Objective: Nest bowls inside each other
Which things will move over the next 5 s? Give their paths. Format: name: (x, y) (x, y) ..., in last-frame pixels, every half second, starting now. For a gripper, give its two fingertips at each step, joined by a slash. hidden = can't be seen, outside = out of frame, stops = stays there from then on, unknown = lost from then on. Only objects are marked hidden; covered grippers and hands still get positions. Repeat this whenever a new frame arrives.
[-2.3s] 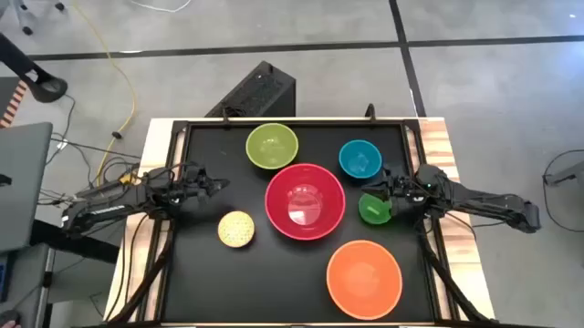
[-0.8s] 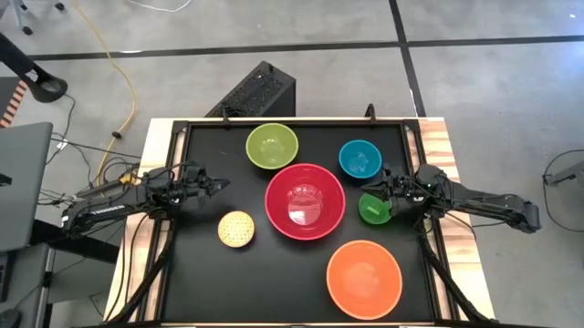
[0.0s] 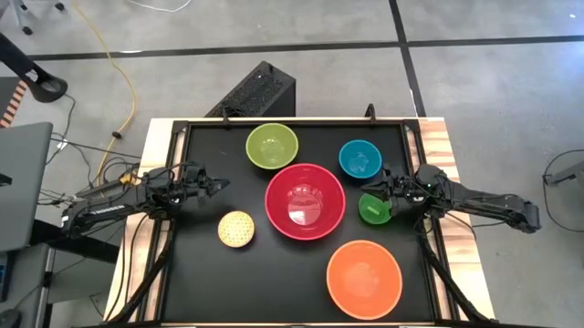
orange bowl: (364, 280) (364, 280) (364, 280) (364, 280) (364, 280) (364, 278) (365, 276) (365, 274) (348, 238) (308, 199) (304, 197)
left gripper: (230, 183)/(230, 181) (230, 182)/(230, 181) (225, 172)/(224, 170) (228, 173)/(227, 171) (231, 174)/(230, 172) (233, 174)/(231, 171) stops
right gripper: (360, 189)/(360, 187) (360, 189)/(360, 187) (360, 186)/(360, 184) (373, 183)/(373, 179) (373, 215)/(364, 212) (373, 231)/(362, 229) (375, 235)/(366, 236) (376, 240)/(369, 244) (370, 201)/(364, 207) (329, 172)/(324, 178) (324, 172)/(318, 177)

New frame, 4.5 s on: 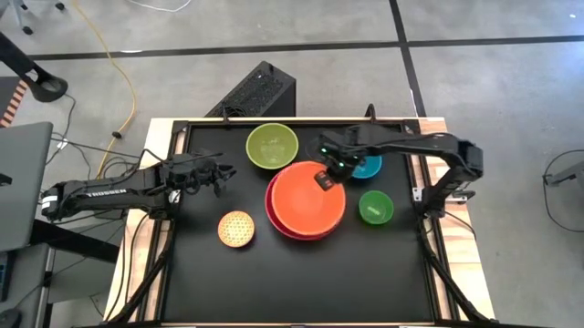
lime green bowl: (272, 146) (272, 146) (272, 146) (272, 146) (272, 146) (272, 146) (272, 146) (274, 149) (274, 131) (284, 146) (297, 192)
left gripper: (236, 171)/(234, 166) (236, 173)/(234, 168) (236, 175)/(234, 170) (236, 176)/(234, 170) (236, 176)/(234, 170) (237, 176)/(234, 171) (237, 179)/(235, 173) (237, 180)/(235, 174) (238, 183)/(235, 177) (238, 187)/(235, 181) (238, 191)/(236, 185)
right gripper: (329, 172)/(324, 178) (324, 172)/(318, 177) (320, 172)/(315, 177) (326, 173)/(319, 176) (326, 168)/(314, 165) (303, 146)/(290, 146) (301, 147)/(289, 147) (297, 147)/(291, 147) (299, 127)/(294, 127) (310, 143)/(304, 142) (321, 186)/(314, 185)

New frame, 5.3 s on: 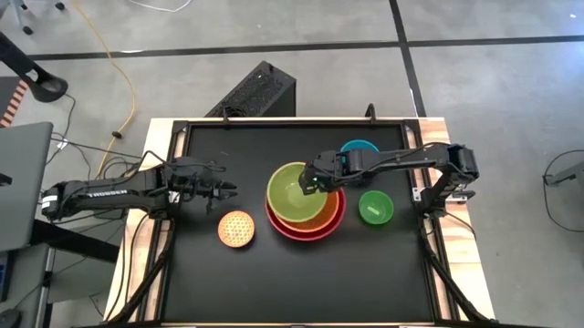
lime green bowl: (297, 192) (302, 196) (304, 198) stops
left gripper: (238, 193)/(237, 187) (238, 192)/(237, 186) (239, 188)/(237, 182) (239, 186)/(238, 179) (239, 184)/(237, 179) (239, 182)/(237, 177) stops
right gripper: (320, 187)/(314, 187) (323, 189)/(315, 189) (326, 190)/(314, 190) (330, 190)/(314, 189) (341, 179)/(326, 178) (337, 184)/(322, 181) (332, 189)/(318, 185) (328, 195)/(314, 191) (350, 174)/(336, 171) (363, 163)/(351, 162) (371, 160)/(361, 159)

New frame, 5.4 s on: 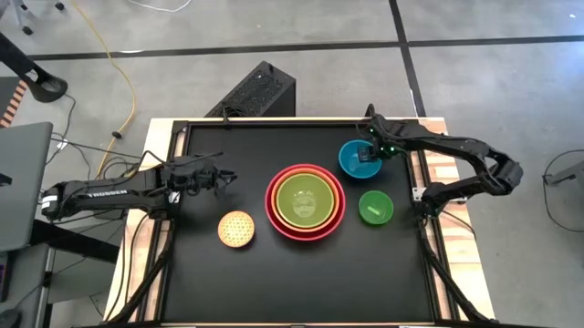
blue bowl: (360, 159) (353, 150) (319, 148) (309, 176) (302, 195) (300, 200) (308, 201) stops
left gripper: (237, 177)/(235, 171) (237, 177)/(235, 171) (237, 177)/(235, 171) (238, 182)/(236, 176) (239, 186)/(237, 180) (238, 189)/(236, 182) (238, 189)/(236, 182) (235, 194)/(234, 189) (234, 210)/(234, 203) (228, 220)/(236, 213) (226, 222)/(236, 216)
right gripper: (378, 158)/(370, 158) (372, 146)/(366, 146) (345, 148)/(339, 147) (331, 174)/(325, 174) (322, 192)/(314, 192) (320, 196)/(309, 195) (324, 196)/(310, 193) (336, 193)/(324, 187) (338, 194)/(326, 187) stops

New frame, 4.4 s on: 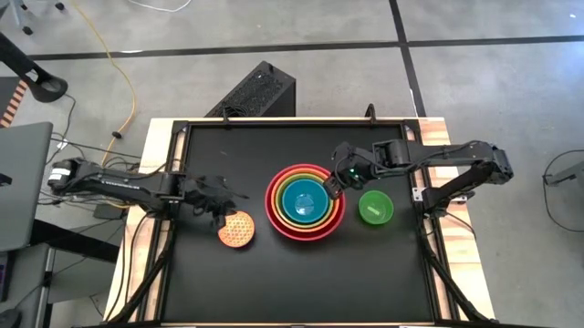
yellow dotted bowl: (236, 229) (235, 229) (242, 225) (269, 208) (294, 200) (305, 201) stops
left gripper: (228, 220)/(236, 212) (227, 222)/(236, 216) (233, 218)/(243, 214) (262, 199)/(271, 195) (289, 190)/(297, 186) (302, 191)/(308, 187) (299, 192)/(308, 185) (293, 186)/(305, 179) (276, 167)/(284, 159) (265, 163)/(266, 155) (256, 162)/(255, 154)
right gripper: (339, 194)/(328, 186) (340, 195)/(329, 187) (343, 196)/(332, 188) (348, 197)/(337, 189) (359, 199)/(348, 191) (369, 200)/(357, 192) (370, 200)/(358, 191) (375, 201)/(363, 195) (385, 201)/(372, 199) (388, 200)/(376, 201) (386, 197)/(378, 200)

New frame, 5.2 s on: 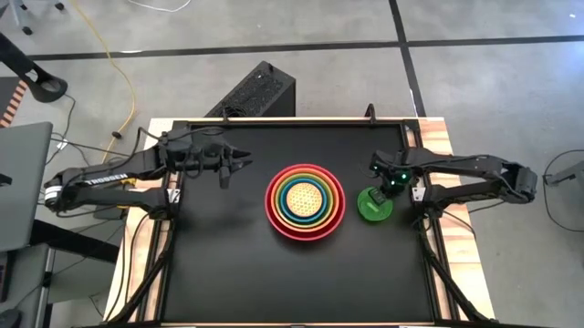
small translucent green bowl: (375, 204) (371, 169) (324, 183) (305, 196) stops
left gripper: (253, 161)/(252, 153) (245, 163)/(244, 154) (244, 168)/(244, 159) (245, 171)/(244, 162) (244, 173)/(244, 164) (243, 173)/(243, 163) (235, 172)/(235, 163) (230, 174)/(230, 166) stops
right gripper: (385, 196)/(379, 199) (383, 161)/(377, 164) (338, 178)/(332, 179) (318, 189)/(311, 192) (317, 190)/(307, 192) (321, 188)/(308, 187) (325, 190)/(320, 184) (337, 194)/(337, 190) (349, 190)/(349, 188) (359, 179)/(359, 177) (365, 171)/(365, 169)

